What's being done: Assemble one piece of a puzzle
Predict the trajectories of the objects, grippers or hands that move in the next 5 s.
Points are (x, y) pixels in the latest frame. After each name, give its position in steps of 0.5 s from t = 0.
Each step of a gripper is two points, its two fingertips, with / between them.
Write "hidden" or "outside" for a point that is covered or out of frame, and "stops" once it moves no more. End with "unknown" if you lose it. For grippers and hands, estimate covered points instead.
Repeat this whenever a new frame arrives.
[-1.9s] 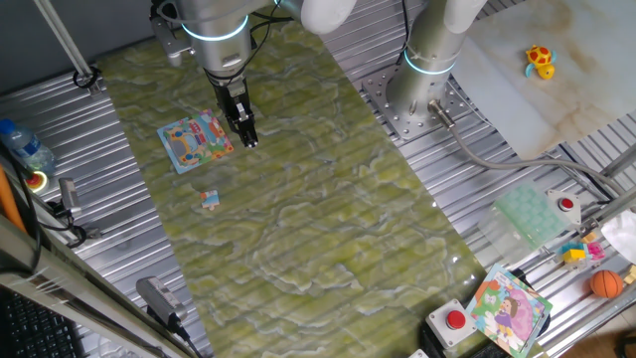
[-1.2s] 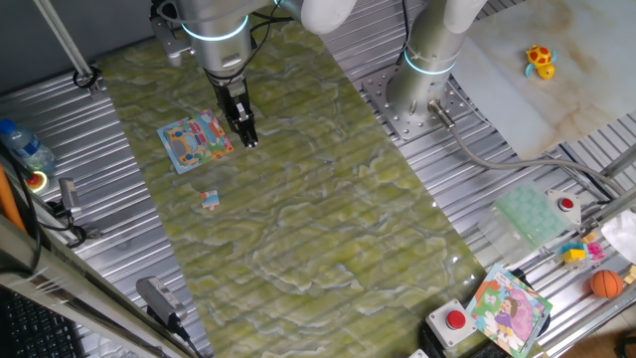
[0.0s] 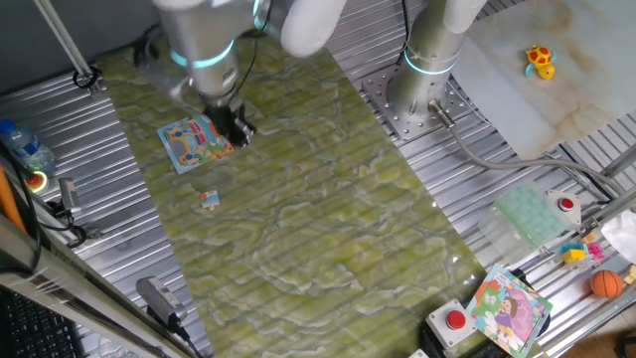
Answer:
gripper: (243, 149)/(232, 141) (235, 163)/(235, 163) (219, 179)/(219, 179) (210, 183)/(210, 183) (211, 181)/(211, 181) (212, 182)/(212, 182) (222, 178)/(213, 175) (224, 182)/(208, 180) (215, 187)/(199, 185) (213, 194)/(197, 192) (213, 197)/(197, 196)

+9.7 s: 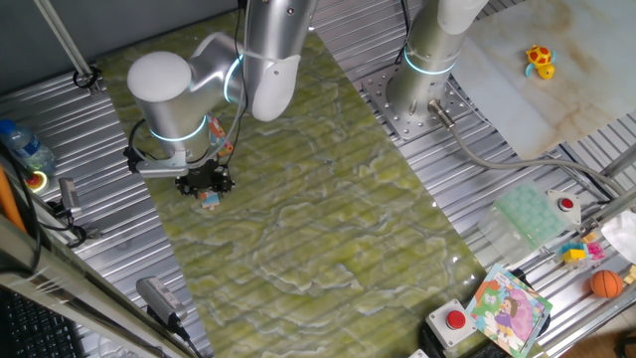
small jigsaw puzzle piece: (210, 199) (210, 199) (210, 199) (211, 199) (211, 201) (211, 199) (215, 190) (217, 180) (211, 161) (212, 148) (213, 146)
gripper: (223, 195)/(199, 197) (224, 194)/(199, 196) (223, 196)/(199, 197) (221, 195)/(202, 196) (219, 196)/(203, 197) (218, 196)/(203, 196) (221, 187)/(206, 188) (224, 174)/(209, 174) (219, 158)/(204, 158) (220, 146)/(206, 143) (216, 137)/(203, 131)

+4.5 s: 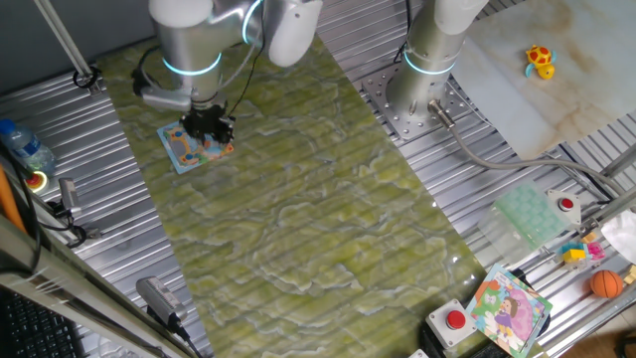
gripper: (220, 147)/(206, 144) (216, 137)/(203, 132) (214, 135)/(204, 127) (215, 143)/(207, 134) (217, 145)/(210, 135) (219, 146)/(213, 135) (223, 146)/(217, 135) stops

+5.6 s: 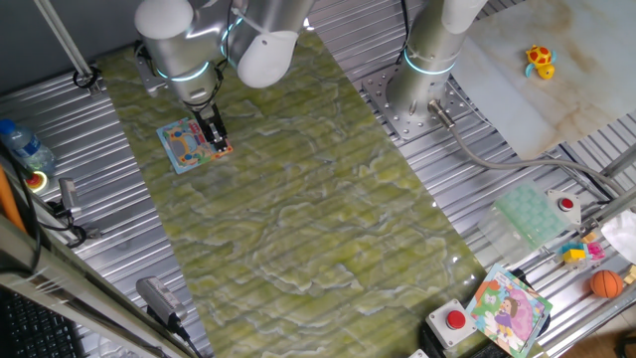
gripper: (222, 149)/(217, 138) (222, 149)/(217, 138) (222, 150)/(216, 138) (224, 147)/(215, 130) (219, 140)/(213, 130) (213, 138)/(213, 138) (219, 141)/(219, 141) stops

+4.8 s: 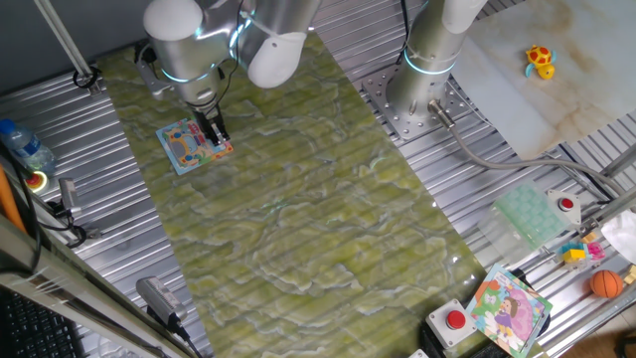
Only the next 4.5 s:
gripper: (217, 143)/(217, 143) (217, 141)/(217, 141) (221, 134)/(221, 134) (231, 140)/(231, 140) (230, 141)/(230, 141) (230, 150)/(230, 150) stops

